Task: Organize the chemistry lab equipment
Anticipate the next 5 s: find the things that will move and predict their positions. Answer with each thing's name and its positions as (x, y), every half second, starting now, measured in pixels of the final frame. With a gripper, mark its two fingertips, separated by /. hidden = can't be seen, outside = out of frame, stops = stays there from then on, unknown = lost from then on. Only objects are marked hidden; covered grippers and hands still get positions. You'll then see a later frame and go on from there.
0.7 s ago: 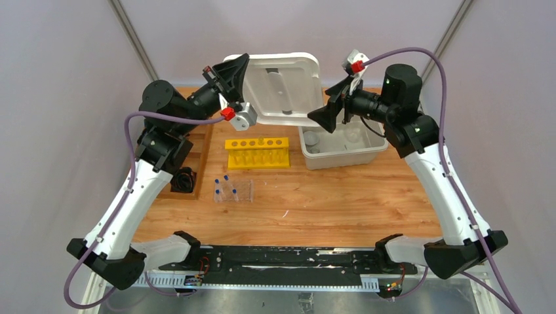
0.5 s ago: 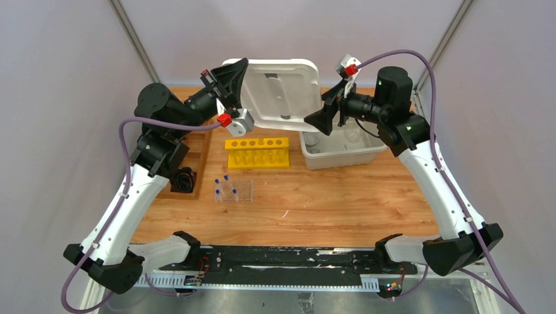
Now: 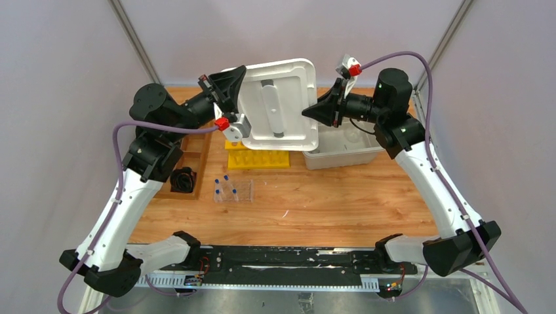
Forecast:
white plastic bin lid: (274, 106) (301, 79) (331, 83) (342, 113) (341, 125) (342, 128) stops
robot's left gripper: (247, 69)/(247, 69) (239, 67)/(253, 105) (238, 89)/(256, 121) (235, 93)/(254, 123) (234, 100)/(253, 129) (236, 103)/(254, 133) (247, 100)/(264, 127) (269, 94)/(285, 112) (287, 107)/(300, 122) (291, 118)/(303, 133) (291, 122)/(301, 134)
robot's right gripper: (303, 110)/(304, 108) (338, 82)/(341, 80) (348, 96)/(350, 94) (344, 114)/(345, 112) (342, 131)/(343, 129) (331, 156)/(337, 143) (327, 143)/(351, 126) (373, 131)/(395, 134) (380, 131)/(396, 136) (378, 127)/(390, 131) (377, 121)/(387, 125)

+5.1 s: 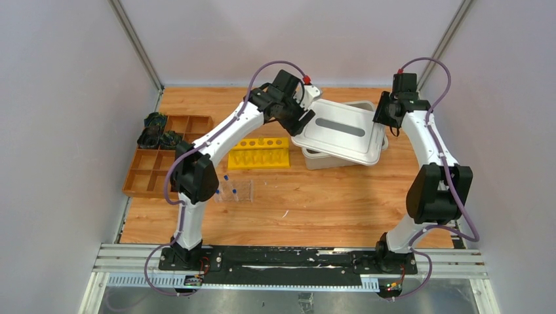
robot's left gripper: (291, 120)/(302, 132) (291, 121)/(301, 134) (298, 129)/(308, 143) (302, 133)/(313, 148) (298, 130)/(312, 148) (252, 105)/(271, 122) (182, 150)/(207, 161) (189, 168)/(213, 177) (193, 157)/(216, 163) (192, 155)/(216, 159) (194, 154)/(218, 157)
robot's right gripper: (377, 121)/(387, 123) (376, 115)/(385, 117) (372, 107)/(382, 109) (367, 104)/(377, 106) (367, 104)/(377, 107) (372, 97)/(397, 103) (357, 153)/(384, 154) (367, 167)/(394, 171) (376, 167)/(401, 174) (381, 164)/(405, 172) (369, 162)/(393, 165)

